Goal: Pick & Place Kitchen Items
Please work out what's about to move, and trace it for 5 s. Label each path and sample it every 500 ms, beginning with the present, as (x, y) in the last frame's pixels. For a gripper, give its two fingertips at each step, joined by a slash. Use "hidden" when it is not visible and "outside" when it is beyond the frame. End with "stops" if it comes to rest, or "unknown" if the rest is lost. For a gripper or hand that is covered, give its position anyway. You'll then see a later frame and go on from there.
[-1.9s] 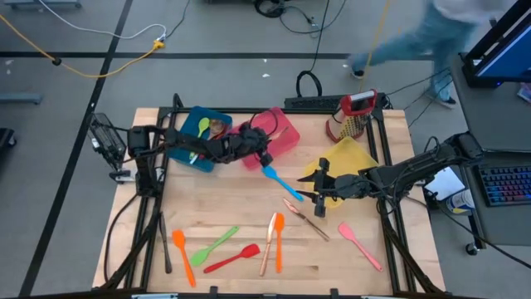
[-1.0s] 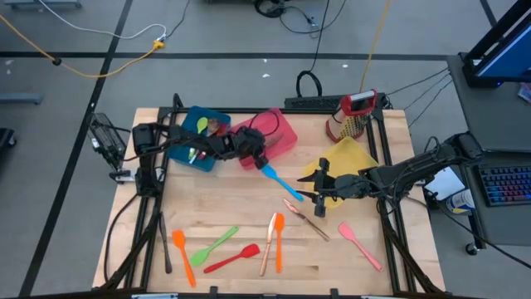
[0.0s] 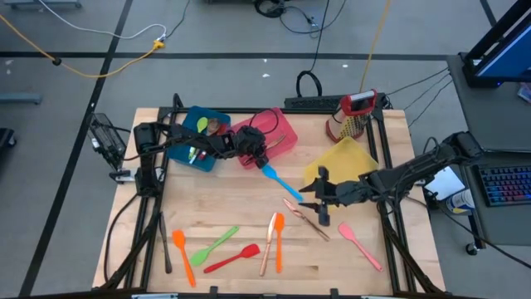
robot's left gripper: (265, 144)/(267, 147) (271, 137)/(273, 140) (272, 135)/(274, 139) (268, 136)/(270, 140) (268, 136)/(269, 140) (268, 136)/(269, 140) (268, 136)/(269, 140) (267, 136)/(269, 140) (266, 138)/(268, 142) stops
robot's right gripper: (298, 203)/(299, 192) (300, 215)/(300, 204) (299, 223)/(301, 213) (302, 227)/(304, 219) (308, 232)/(310, 223) (318, 236)/(321, 229) (316, 231)/(319, 225) (314, 235)/(317, 228) (310, 230)/(314, 223) (310, 224)/(314, 218) (312, 219)/(313, 218)

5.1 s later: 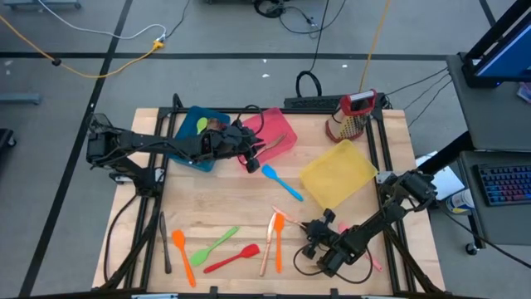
copper knife: (299, 223) (300, 221) (300, 213) (299, 204) (293, 185) (285, 164) (278, 145) (272, 139) (266, 133) (266, 135) (267, 138)
robot's left gripper: (264, 140)/(266, 144) (266, 146)/(267, 150) (267, 149)/(268, 153) (267, 150)/(268, 155) (267, 155)/(268, 160) (254, 152)/(256, 157) (241, 141)/(243, 146) (234, 137)/(236, 142) stops
robot's right gripper: (312, 218)/(313, 217) (307, 220)/(308, 218) (304, 215)/(305, 214) (301, 207)/(302, 205) (295, 181)/(295, 179) (282, 158)/(283, 157) (281, 144)/(282, 143) (273, 132)/(274, 131) (268, 132)/(268, 130) (271, 135)/(271, 134) (272, 137)/(273, 135)

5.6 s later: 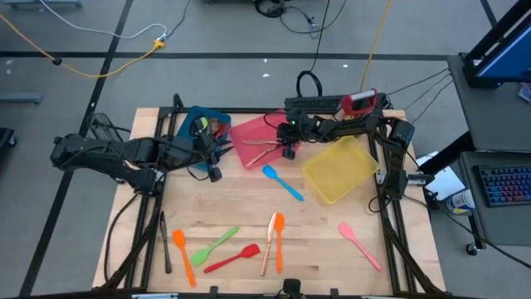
robot's left gripper: (232, 141)/(234, 146) (232, 141)/(234, 146) (232, 141)/(234, 146) (232, 141)/(233, 146) (226, 146)/(228, 151) (222, 160)/(224, 164) (218, 186)/(221, 189) (211, 208)/(214, 211) (194, 232)/(198, 233) (177, 246)/(181, 247) (165, 246)/(169, 248)
robot's right gripper: (276, 140)/(276, 137) (274, 139)/(275, 134) (272, 139)/(274, 130) (269, 140)/(270, 131) (266, 148)/(267, 139) (263, 155)/(263, 146) (259, 157)/(259, 148) stops

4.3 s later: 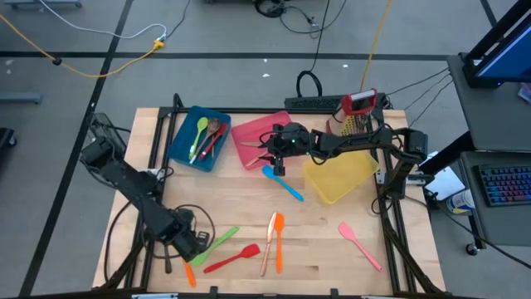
dark metal knife: (165, 243) (165, 243) (165, 243) (165, 242) (164, 241) (165, 238) (164, 238) (167, 234) (176, 229) (183, 226) (184, 226)
robot's left gripper: (182, 242)/(187, 243) (169, 245)/(174, 246) (162, 247)/(165, 250) (159, 248)/(161, 251) (168, 234)/(169, 238) (162, 229)/(163, 233) (160, 237)/(161, 242) (166, 233)/(167, 237) (184, 211)/(184, 215) (191, 204)/(193, 208) (183, 225)/(185, 229)

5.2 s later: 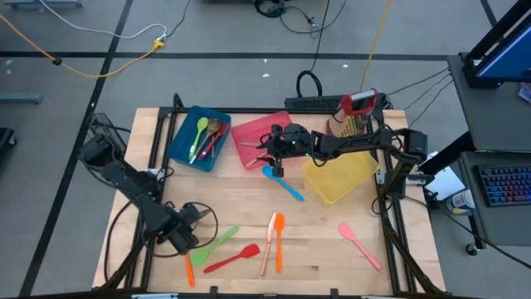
dark metal knife: (184, 226) (186, 225) (196, 216) (210, 203) (214, 202) (215, 205) (214, 205) (215, 205) (220, 201) stops
robot's left gripper: (183, 226)/(185, 230) (185, 224)/(188, 227) (198, 215)/(198, 215) (217, 200)/(218, 200) (221, 195)/(223, 201) (214, 193)/(214, 199) (213, 202)/(213, 208) (214, 204)/(214, 209) (216, 200)/(217, 203) stops

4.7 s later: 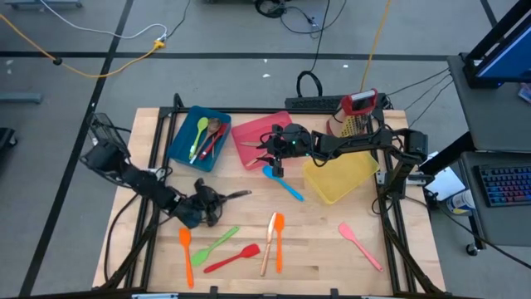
dark metal knife: (222, 199) (222, 199) (222, 199) (227, 196) (237, 189) (249, 172) (255, 157) (256, 145) (261, 137) (265, 133) (261, 135)
robot's left gripper: (219, 200)/(220, 204) (217, 201)/(218, 203) (222, 201)/(222, 203) (228, 197)/(229, 199) (239, 190)/(240, 192) (255, 174)/(256, 176) (259, 155)/(260, 156) (256, 141)/(257, 142) (258, 136)/(259, 138) (269, 132)/(270, 133) (264, 133)/(265, 134)
robot's right gripper: (256, 157)/(256, 148) (256, 157)/(256, 148) (255, 157)/(255, 148) (260, 163)/(259, 153) (282, 175)/(281, 165) (293, 174)/(292, 164) stops

